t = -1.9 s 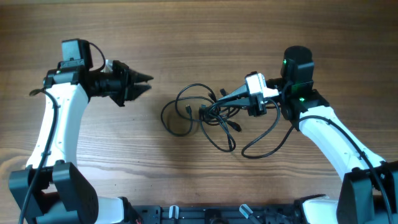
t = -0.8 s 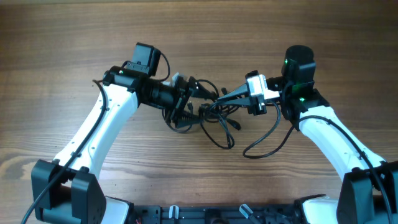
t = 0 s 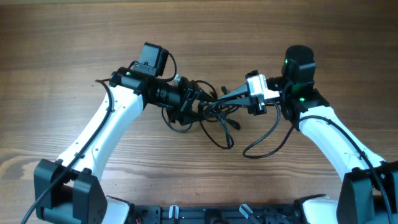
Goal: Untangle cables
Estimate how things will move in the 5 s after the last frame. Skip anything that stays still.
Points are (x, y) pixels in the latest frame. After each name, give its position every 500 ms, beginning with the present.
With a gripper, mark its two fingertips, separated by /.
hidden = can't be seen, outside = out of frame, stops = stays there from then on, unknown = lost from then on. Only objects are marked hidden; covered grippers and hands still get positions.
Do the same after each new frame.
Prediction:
tangled black cables: (207, 113) (206, 110) (203, 98) (195, 101) (197, 107) (199, 111) (201, 105) (206, 93) (203, 80) (205, 79) (212, 84)
robot's left gripper: (206, 117)/(215, 102) (210, 108)/(212, 106) (203, 89)/(203, 89) (183, 76)/(184, 70) (185, 114)/(192, 97) (200, 114)/(207, 104) (204, 106)/(204, 105) (212, 80)/(212, 80) (200, 75)/(200, 75) (158, 54)/(158, 54) (157, 71)/(157, 71)
robot's right gripper: (219, 103)/(219, 102) (219, 103)/(219, 101) (219, 104)/(219, 103) (209, 117)/(208, 116) (206, 114)/(206, 113) (207, 116)/(207, 114) (207, 117)/(207, 116) (205, 121)/(205, 120) (204, 115)/(204, 113) (233, 114)/(233, 113) (225, 103)/(231, 94)

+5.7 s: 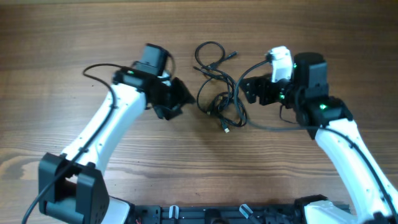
robot's left gripper: (183, 111)/(195, 101) (211, 127)/(225, 118) (219, 126)/(221, 125) (199, 118)/(199, 118) (198, 114)/(198, 114) (197, 114)/(197, 114) (183, 108)/(183, 108) (161, 109)/(161, 109) (143, 109)/(150, 103) (147, 85)/(159, 69) (186, 92)/(202, 87)
robot's right gripper: (241, 82)/(264, 77) (244, 96)/(267, 99) (237, 107)/(257, 113) (237, 101)/(252, 106) (210, 102)/(221, 106) (211, 101)/(211, 101) (228, 74)/(228, 74) (260, 83)/(260, 84) (268, 100)/(273, 105) (256, 105)/(270, 117) (252, 83)/(262, 88)

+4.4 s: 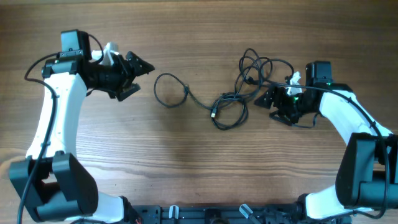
tangled black cables: (225, 93) (224, 93) (223, 93) (223, 93) (221, 92) (220, 92) (207, 83) (182, 84) (159, 88) stops
robot's left gripper: (142, 86)/(154, 68) (179, 91)/(195, 85) (212, 99)/(228, 99) (214, 100)/(227, 101) (216, 102)/(223, 103) (203, 91)/(204, 91) (149, 57)/(149, 57) (99, 42)/(99, 42) (103, 62)/(104, 61) (100, 88)/(113, 68) (131, 102)/(144, 91)
robot's right gripper: (256, 103)/(269, 114) (258, 85)/(267, 90) (237, 86)/(251, 95) (236, 94)/(247, 101) (237, 97)/(238, 98) (234, 96)/(234, 97) (233, 94)/(233, 94) (230, 101)/(240, 104) (221, 85)/(243, 91) (187, 89)/(208, 89) (163, 94)/(179, 92)

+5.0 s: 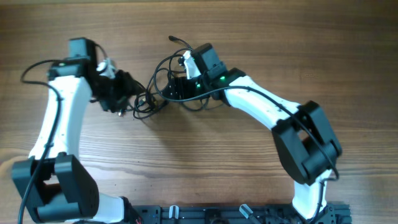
tangled black cables: (160, 88) (164, 90) (167, 92) (169, 93) (170, 96) (170, 97) (156, 95) (151, 95) (154, 94) (148, 93) (143, 92)
robot's left gripper: (131, 102)/(144, 91) (149, 106)/(162, 99) (158, 98)/(171, 94) (163, 96)/(165, 95) (160, 103)/(174, 96) (167, 115)/(176, 109) (152, 107)/(152, 107) (144, 105)/(144, 105) (146, 100)/(147, 100) (133, 105)/(135, 103) (123, 86)/(136, 74)
robot's right gripper: (163, 94)/(179, 92) (167, 90)/(167, 90) (173, 83)/(173, 83) (171, 86)/(171, 86) (176, 83)/(176, 83) (176, 84)/(176, 84) (186, 89)/(186, 89) (208, 64)/(208, 64) (222, 58)/(222, 58) (283, 80)/(283, 80) (209, 76)/(220, 61)

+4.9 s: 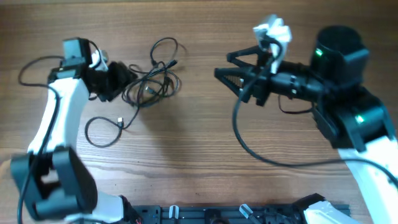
tangled black cables: (143, 92) (143, 91) (140, 91) (136, 79) (148, 99) (170, 104) (171, 111) (170, 107) stops
robot's left gripper: (125, 88)/(137, 77) (123, 96)/(139, 82) (162, 80)/(162, 80) (126, 7)/(126, 7) (144, 43)/(144, 43) (172, 47)/(172, 47) (177, 49)/(177, 49) (176, 48)/(176, 48) (174, 48)/(174, 48) (186, 53)/(186, 53) (186, 53)/(186, 53)
robot's right gripper: (216, 73)/(227, 58) (183, 88)/(194, 81) (180, 101)/(194, 99) (183, 97)/(199, 93) (173, 90)/(186, 86) (176, 91)/(192, 82) (188, 80)/(208, 74) (188, 90)/(202, 88) (206, 71)/(219, 72) (200, 79)/(213, 75) (187, 90)/(199, 87)

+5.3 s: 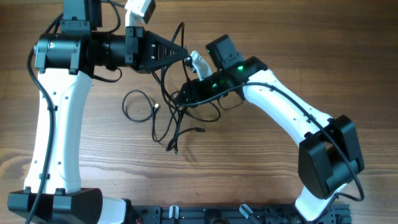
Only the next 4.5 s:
tangled black cables: (172, 106) (172, 107) (173, 108) (182, 95) (174, 93) (177, 90) (177, 90) (182, 89) (180, 82) (178, 76)
robot's left gripper: (186, 53)/(186, 53) (186, 54)/(186, 54) (186, 54)/(186, 54) (172, 53)/(172, 53) (125, 78)/(152, 62) (143, 88)/(170, 80) (170, 101)/(189, 102) (190, 105)/(191, 106) (162, 102)/(162, 102) (139, 111)/(139, 111)
robot's right gripper: (176, 101)/(189, 97) (180, 102)/(190, 98) (188, 104)/(189, 104) (208, 84)/(209, 83) (202, 71)/(202, 71) (206, 68)/(206, 68) (207, 65)/(207, 66) (207, 66)/(207, 66) (210, 63)/(210, 63) (232, 30)/(233, 30)

